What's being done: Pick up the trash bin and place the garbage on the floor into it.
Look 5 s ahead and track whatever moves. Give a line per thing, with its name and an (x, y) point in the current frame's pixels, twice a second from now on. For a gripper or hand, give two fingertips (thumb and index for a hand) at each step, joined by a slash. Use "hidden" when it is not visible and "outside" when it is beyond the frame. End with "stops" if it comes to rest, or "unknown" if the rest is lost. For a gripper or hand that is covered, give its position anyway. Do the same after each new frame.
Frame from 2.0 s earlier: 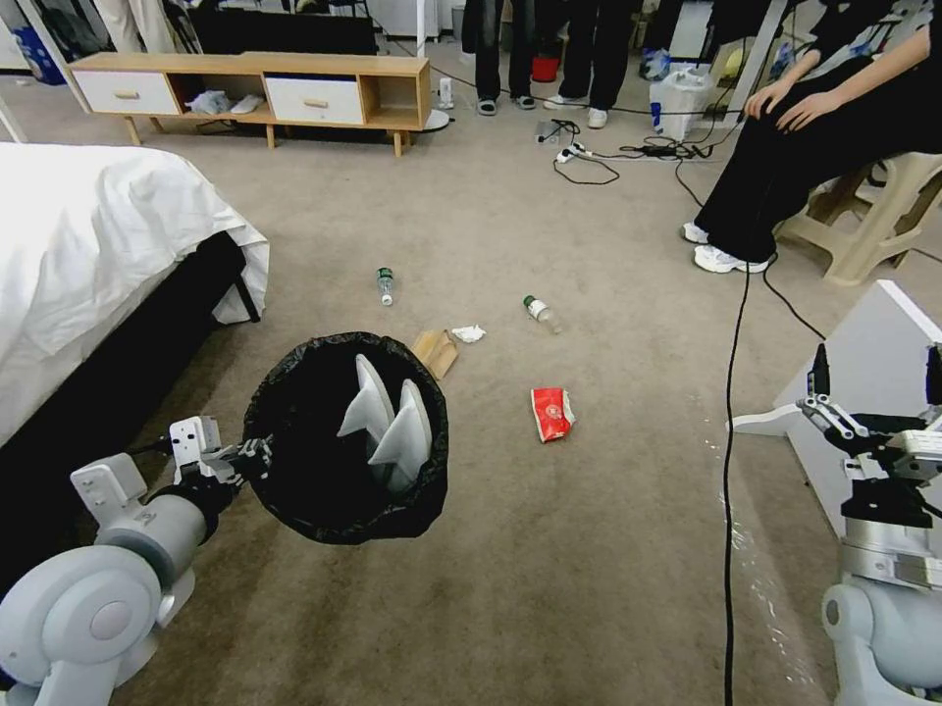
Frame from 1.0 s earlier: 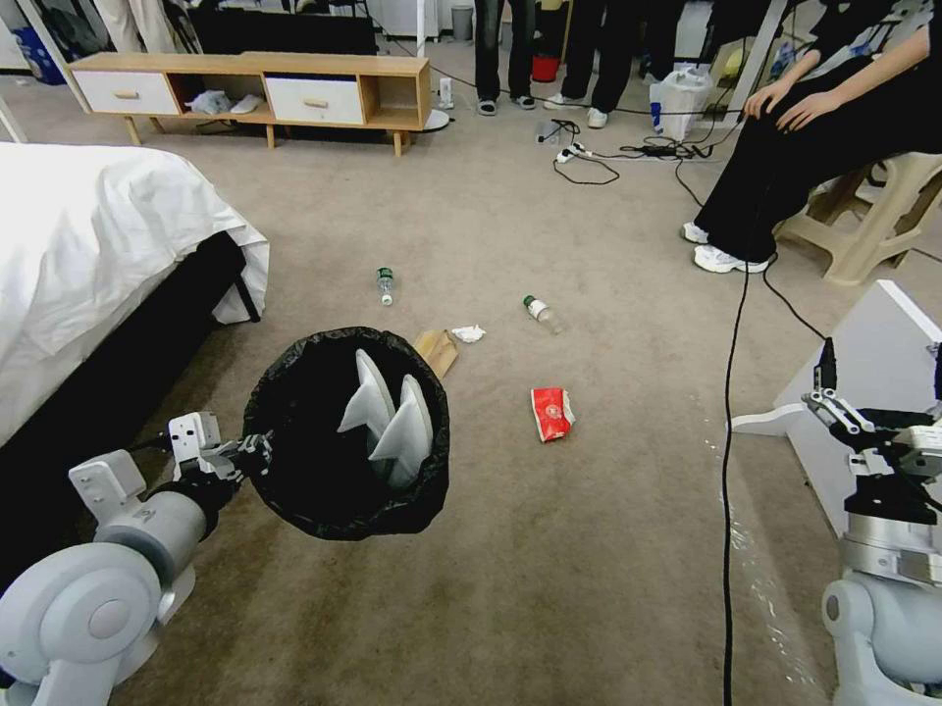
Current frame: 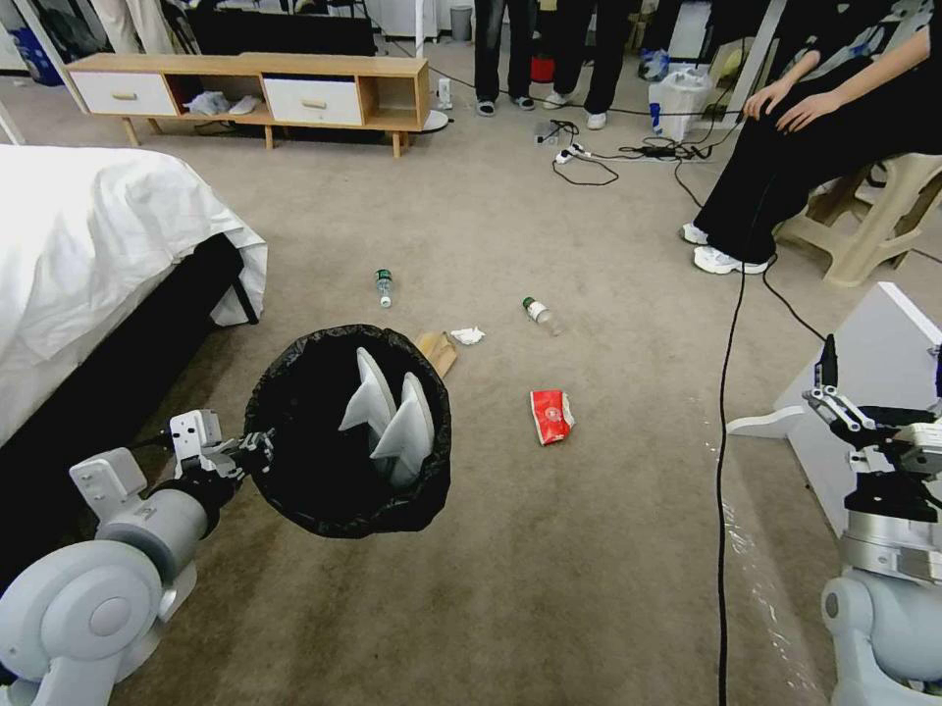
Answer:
flattened red paper cup: (552, 416) (553, 424) (555, 429) (556, 437) (556, 444) (558, 454) (560, 465) (562, 478) (566, 493) (569, 510) (573, 528)
hand on the left: (767, 113)/(755, 121) (773, 115)/(761, 122) (779, 116)/(767, 119) (778, 119)/(767, 123) (777, 122)/(767, 126) (781, 126)/(771, 130) (786, 129)/(775, 134) (790, 134)/(779, 139) (797, 139)/(787, 143) (806, 146)/(796, 150) (816, 146)/(806, 151)
hand on the right: (786, 113)/(777, 127) (790, 116)/(782, 131) (790, 128)/(783, 144) (788, 155)/(784, 175) (785, 182)/(786, 207) (790, 195)/(791, 222) (801, 201)/(800, 227) (808, 206)/(807, 234) (818, 213)/(816, 241) (827, 221)/(827, 249) (848, 223)/(847, 250)

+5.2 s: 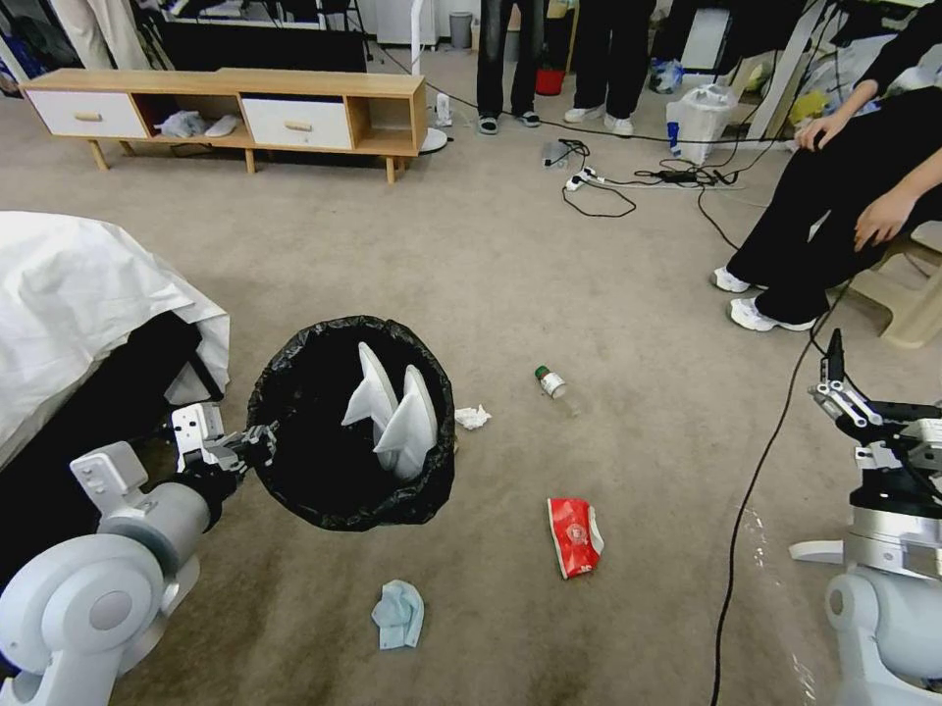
flattened red paper cup: (574, 535) (577, 550) (580, 560) stops
white slipper: (371, 393) (371, 392) (371, 394) (371, 391) (373, 391) (377, 391) (373, 400) (364, 422) (354, 444) (349, 458) (348, 460)
robot's right gripper: outside/(839, 337) outside/(837, 336) outside/(839, 335) (929, 336)/(818, 336) (767, 320)/(690, 358) (658, 379)/(605, 413) (647, 417)/(593, 432) (638, 496)/(584, 503) (642, 521)/(588, 528) (621, 525)/(571, 531) (627, 528)/(578, 533)

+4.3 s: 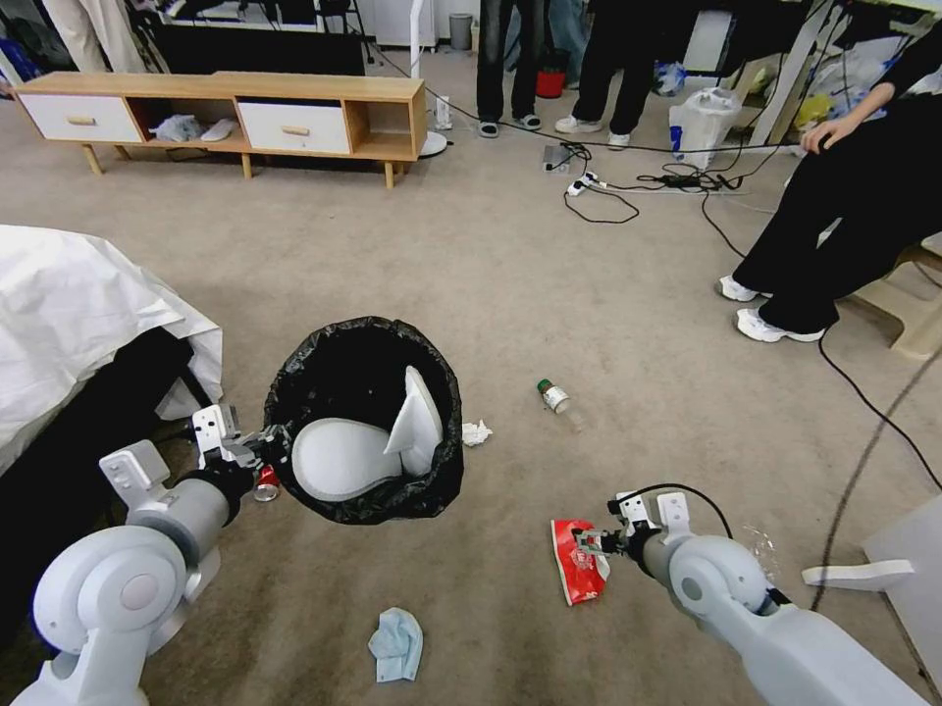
trash bin with black liner: (365, 421) (364, 422) (364, 423) (364, 423) (366, 422) (367, 422) (368, 423) (368, 424) (369, 429) (375, 441) (412, 450)
flattened red paper cup: (580, 560) (580, 560) (580, 560) (580, 560) (580, 560) (586, 559) (592, 556) (617, 513) (645, 418) (640, 325) (570, 312)
white slipper: (349, 457) (348, 459) (348, 461) (348, 462) (351, 461) (352, 460) (353, 460) (353, 461) (353, 467) (361, 477) (390, 482)
white slipper: (417, 424) (416, 425) (415, 426) (415, 426) (417, 425) (418, 425) (418, 425) (418, 425) (419, 430) (424, 441) (452, 453)
hand on the right: outside outside outside (936, 169)/(930, 196) (925, 166)/(914, 189) stops
robot's left gripper: (295, 417)/(296, 416) (298, 420)/(299, 420) (294, 421)/(295, 420) (294, 420)/(295, 420) (296, 420)/(297, 420) (296, 420)/(298, 420) (298, 420)/(299, 419) (296, 422)/(298, 421) (298, 425)/(299, 424) (308, 439)/(309, 439) (345, 441)/(346, 441)
robot's right gripper: (625, 524)/(574, 530) (624, 526)/(575, 531) (631, 535)/(583, 539) (624, 536)/(576, 541) (611, 540)/(574, 544) (602, 542)/(591, 543) (602, 537)/(602, 537) (625, 511)/(625, 511) (663, 406)/(663, 407) (657, 304)/(657, 304) (592, 295)/(592, 295)

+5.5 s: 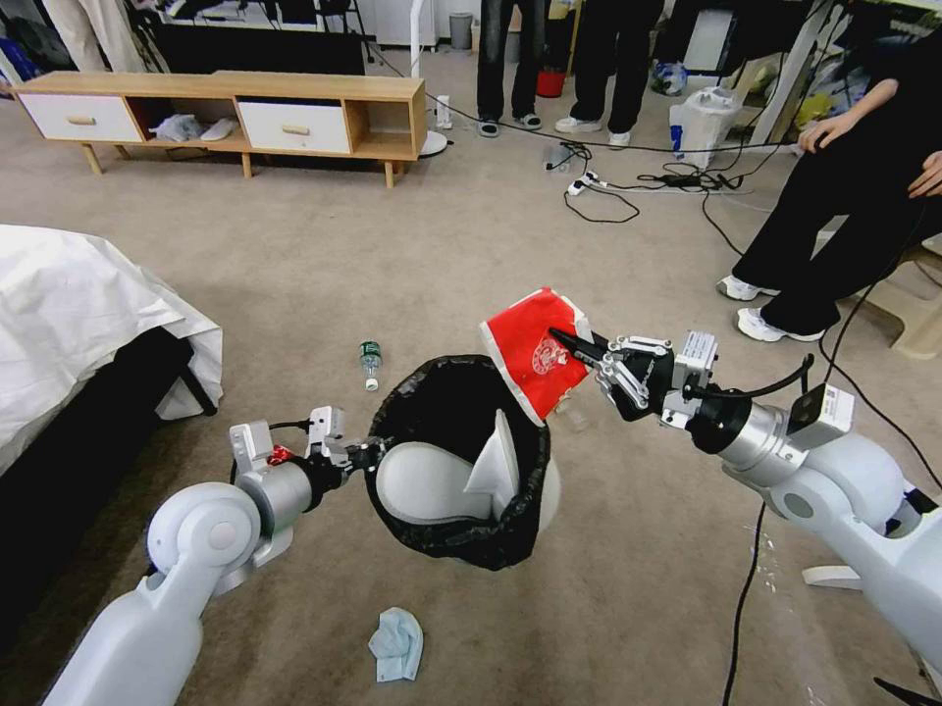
trash bin with black liner: (462, 463) (492, 484) (518, 497) (527, 496) (527, 493) (523, 494) (473, 459) (426, 422) (385, 382) (380, 373) (381, 368)
flattened red paper cup: (536, 353) (521, 388) (514, 410) (512, 425) (528, 449) (528, 487) (481, 452) (431, 412) (380, 363) (377, 356) (377, 353)
white slipper: (433, 484) (456, 497) (480, 506) (489, 505) (487, 502) (483, 502) (433, 474) (387, 442) (350, 406) (348, 400) (349, 396)
white slipper: (496, 469) (517, 491) (518, 519) (530, 519) (520, 521) (511, 522) (468, 490) (422, 457) (387, 422) (385, 414) (386, 410)
hand on the left: (821, 146)/(810, 152) (830, 146)/(818, 150) (839, 140)/(829, 146) (830, 141)/(820, 147) (820, 143)/(808, 150) stops
robot's left gripper: (398, 435)/(399, 435) (430, 441)/(431, 441) (460, 453)/(461, 453) (470, 452)/(471, 452) (470, 447)/(471, 448) (463, 449)/(465, 449) (413, 423)/(414, 423) (361, 388)/(362, 388) (314, 349)/(315, 349) stops
robot's right gripper: (561, 331)/(561, 331) (544, 369)/(544, 369) (537, 390)/(537, 391) (534, 406)/(534, 406) (540, 392)/(529, 422) (558, 363)/(531, 433) (648, 246)/(602, 319) (693, 240)/(639, 295) (698, 269)/(638, 303) (693, 275)/(634, 309) (693, 275)/(634, 309)

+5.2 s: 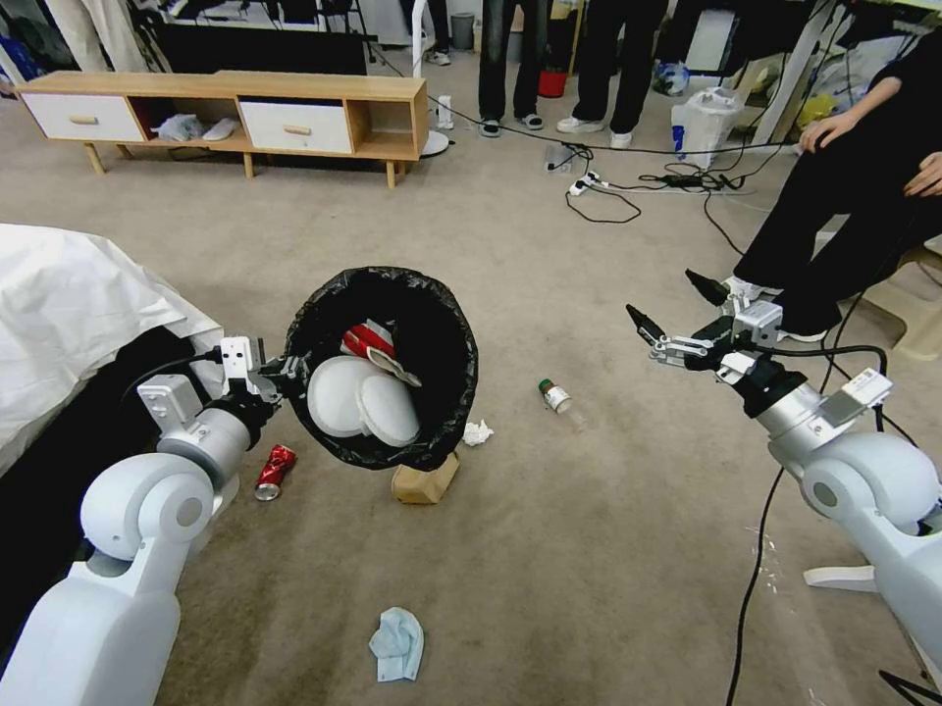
white slipper: (350, 396) (352, 395) (352, 394) (352, 393) (354, 394) (355, 394) (349, 402) (341, 408) (340, 409) (340, 408) (332, 407)
hand on the left: (823, 144)/(811, 152) (827, 145)/(815, 152) (840, 147)/(828, 154) (865, 152)/(853, 160) (895, 158)/(881, 165) (924, 163)/(910, 171) (940, 168)/(930, 176) outside outside outside outside
hand on the right: (918, 166)/(904, 188) (923, 167)/(908, 189) (933, 171)/(923, 195) (940, 176)/(939, 200) outside outside outside outside outside outside outside
robot's right gripper: (692, 275)/(633, 309) (688, 275)/(630, 308) (688, 273)/(629, 307) (687, 272)/(629, 306) (687, 271)/(628, 306) (686, 269)/(628, 304) (689, 271)/(631, 305) (693, 273)/(635, 306) (693, 272)/(635, 305) (694, 272)/(636, 306) (665, 291)/(612, 320)

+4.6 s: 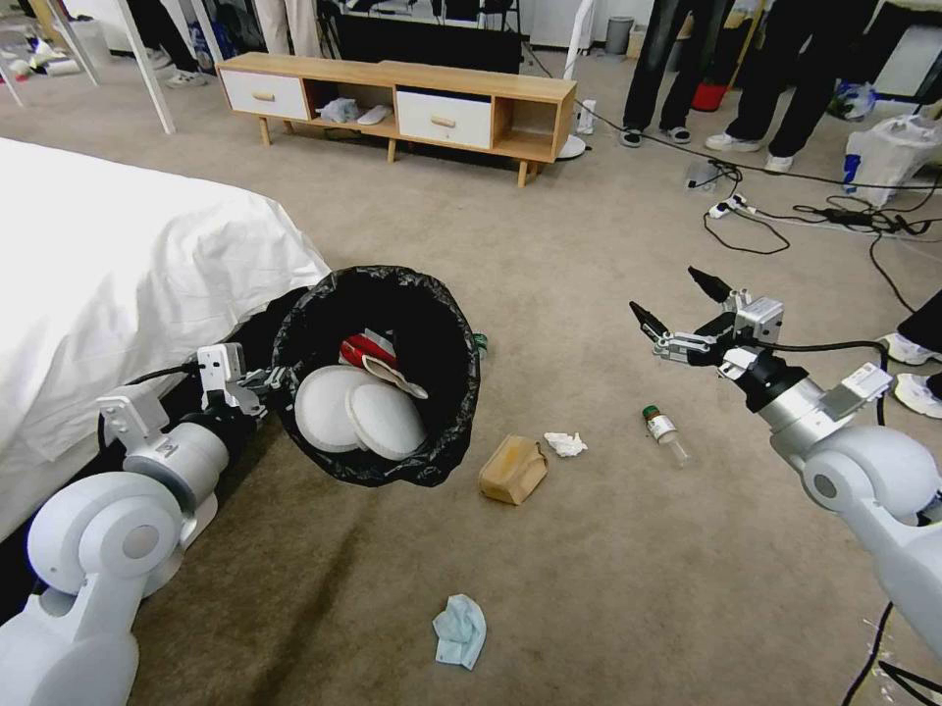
trash bin with black liner: (377, 375) (371, 375) (369, 385) (371, 393) (373, 398) (374, 397) stops
flattened red paper cup: (381, 363) (378, 365) (375, 374) (376, 382) (377, 388) (379, 386) stops
white slipper: (340, 407) (330, 407) (328, 416) (331, 423) (334, 428) (335, 426) stops
white slipper: (386, 421) (377, 422) (374, 429) (376, 435) stops
robot's right gripper: (694, 272)/(636, 306) (646, 307)/(596, 333) (532, 425)/(491, 449) (465, 455)/(426, 484) (485, 527)/(442, 554) (494, 556)/(450, 587) (499, 570)/(457, 599) (512, 561)/(471, 586) (479, 560)/(439, 589) (481, 570)/(441, 600) (484, 578)/(444, 609)

